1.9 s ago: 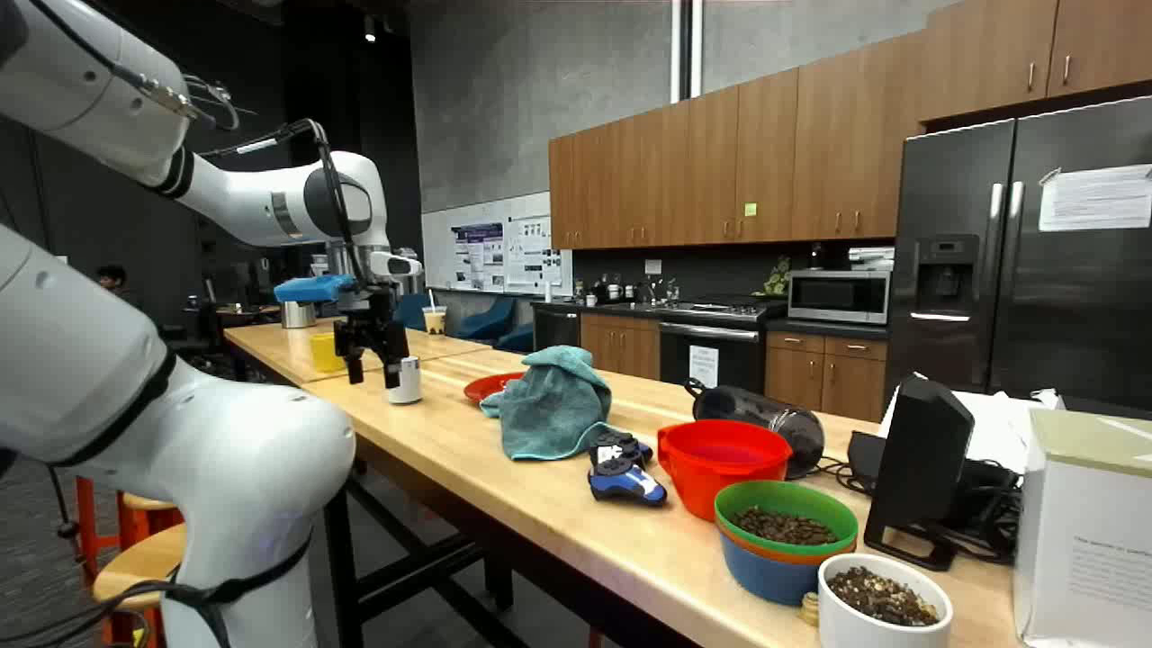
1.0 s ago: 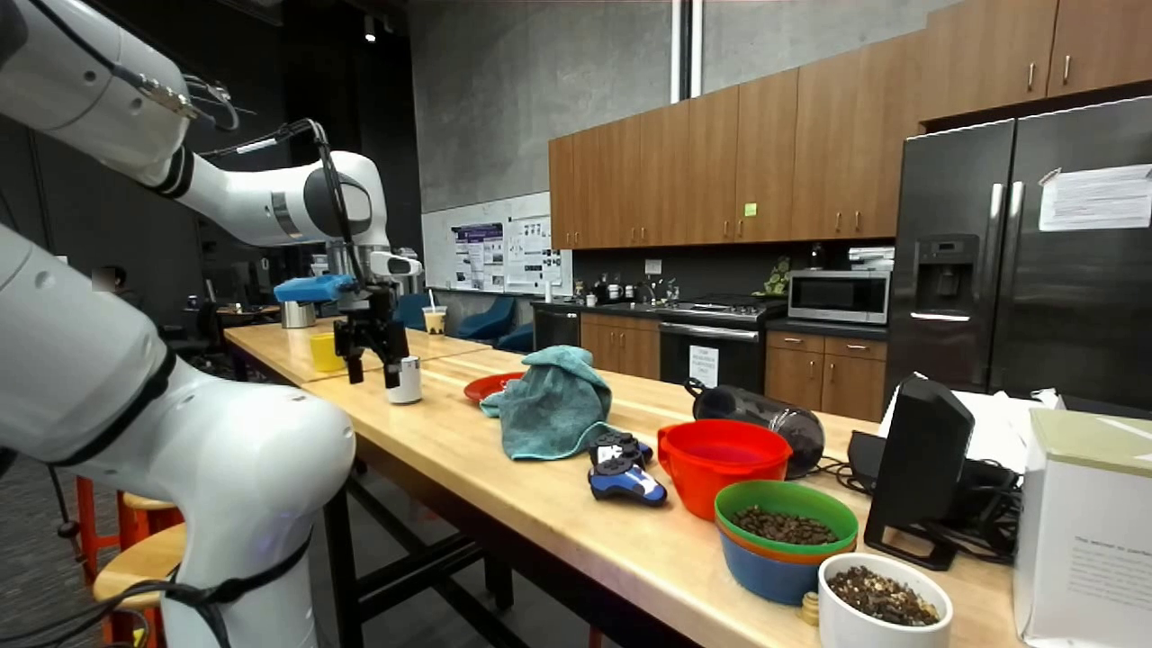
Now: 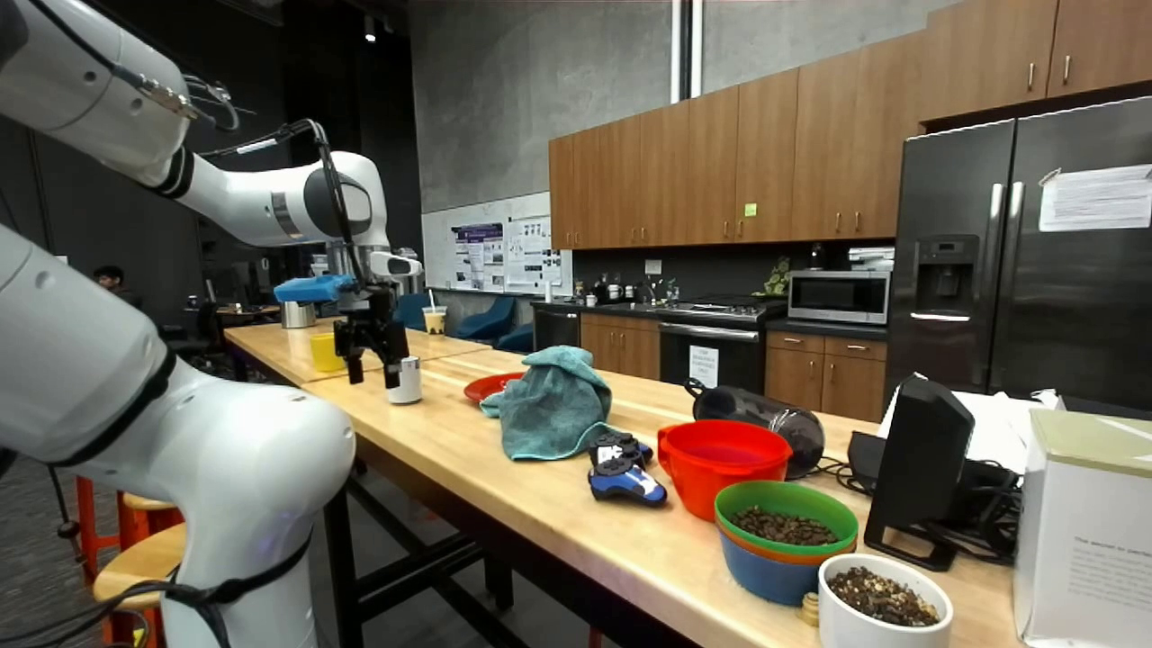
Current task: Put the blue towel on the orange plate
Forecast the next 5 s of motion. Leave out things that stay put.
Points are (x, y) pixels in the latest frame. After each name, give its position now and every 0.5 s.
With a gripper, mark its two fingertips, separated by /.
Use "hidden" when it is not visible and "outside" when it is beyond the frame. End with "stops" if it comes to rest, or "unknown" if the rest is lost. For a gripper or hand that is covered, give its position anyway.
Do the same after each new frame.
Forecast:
gripper: (393, 389)/(359, 384) (393, 389)/(359, 384) (393, 389)/(359, 384) (393, 389)/(359, 384) (420, 372)/(388, 369) (482, 346)/(452, 350) (507, 322)/(478, 331) (520, 327)/(494, 344) (519, 328)/(493, 345) (520, 319)/(494, 338) (534, 267)/(513, 292)

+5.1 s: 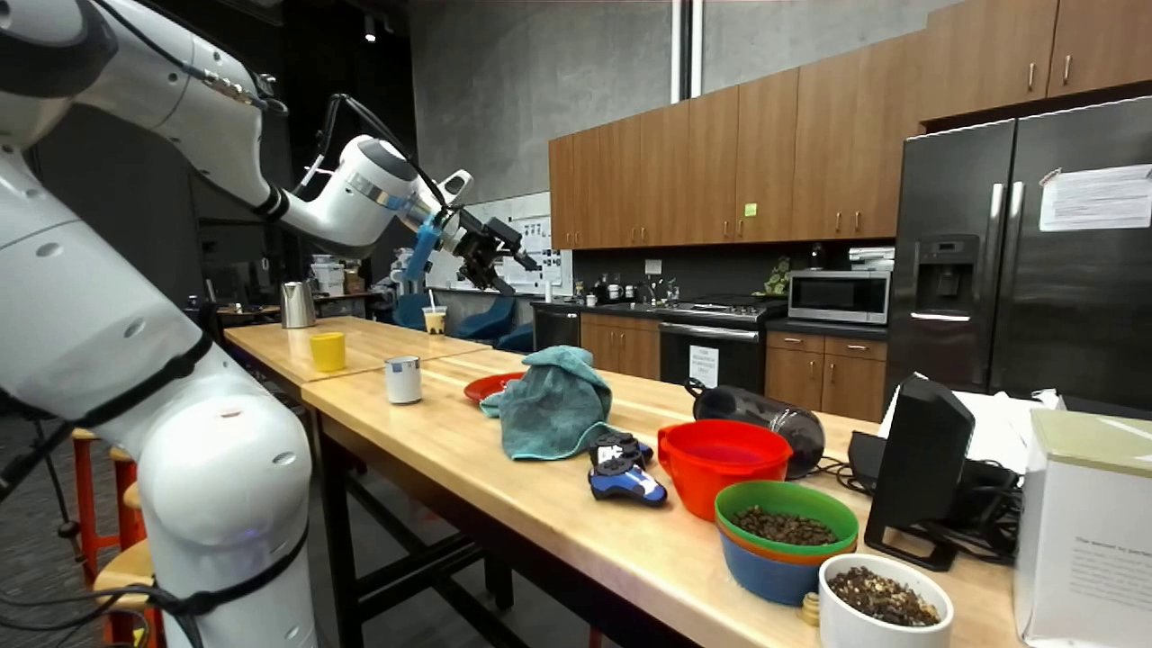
gripper: (535, 269)/(514, 294) (524, 306)/(506, 329) (529, 319)/(511, 343) (541, 331)/(524, 357) (545, 326)/(529, 352) (542, 324)/(526, 349) (535, 332)/(520, 357) (541, 344)/(526, 369) (547, 347)/(533, 373) (556, 338)/(544, 365) (561, 348)/(554, 362)

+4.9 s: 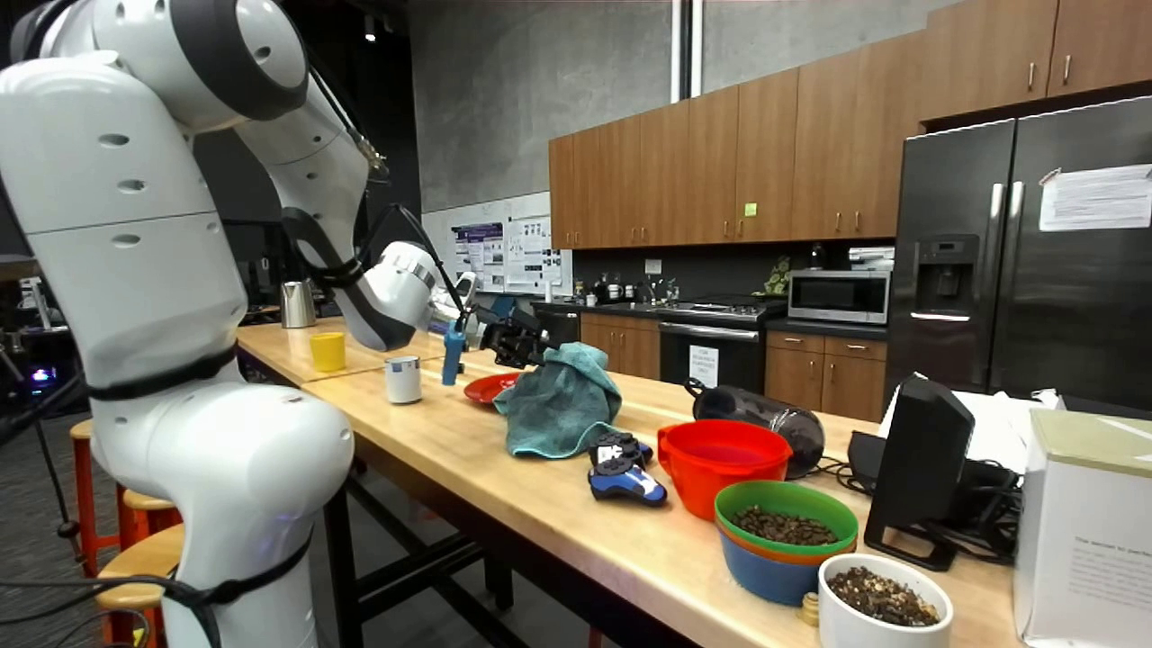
blue towel: (560, 403) (563, 401) (563, 400) (554, 385) (545, 370) (529, 355) (491, 344) (480, 339) (483, 334) (490, 356) (492, 371)
gripper: (560, 345)/(552, 363) (561, 354)/(560, 356) (559, 348)/(558, 349) (550, 319)/(549, 321) (541, 296)/(540, 297) (518, 287)/(517, 288) (487, 278)/(486, 279) (476, 270)/(475, 271) (476, 259)/(475, 260) (493, 294)/(492, 295) (501, 324)/(500, 325)

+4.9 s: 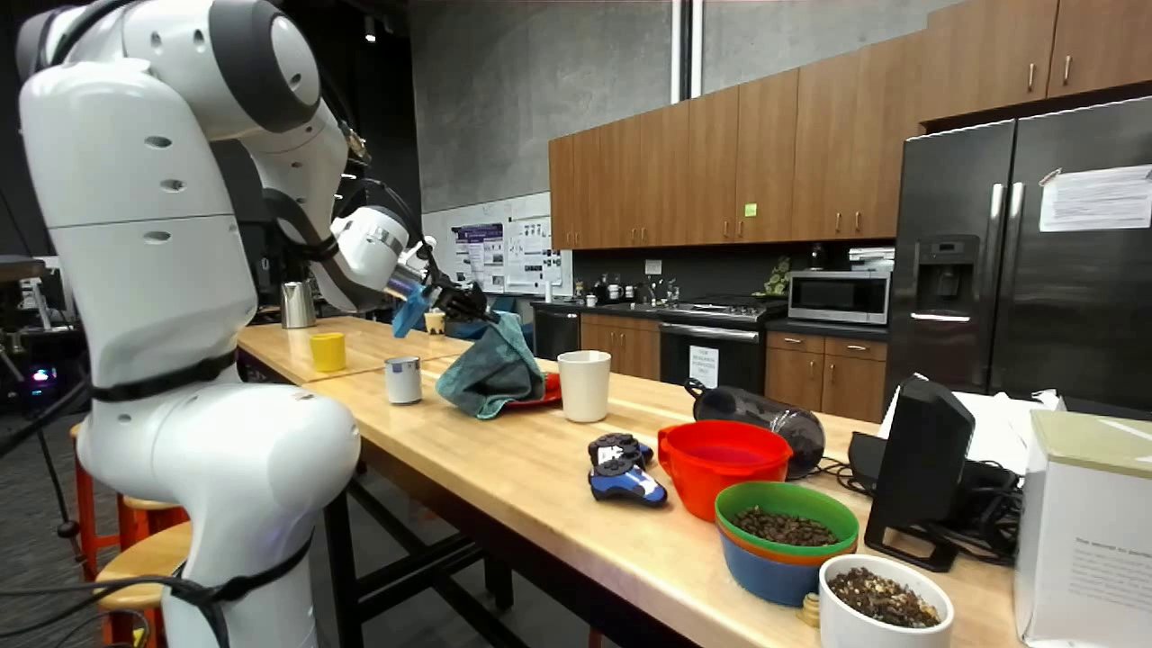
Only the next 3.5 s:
gripper: (498, 318)/(497, 320) (505, 332)/(503, 333) (503, 329)/(502, 330) (493, 336)/(490, 338) (493, 331)/(481, 341) (499, 297)/(481, 315) (518, 260)/(504, 280) (540, 226)/(530, 249)

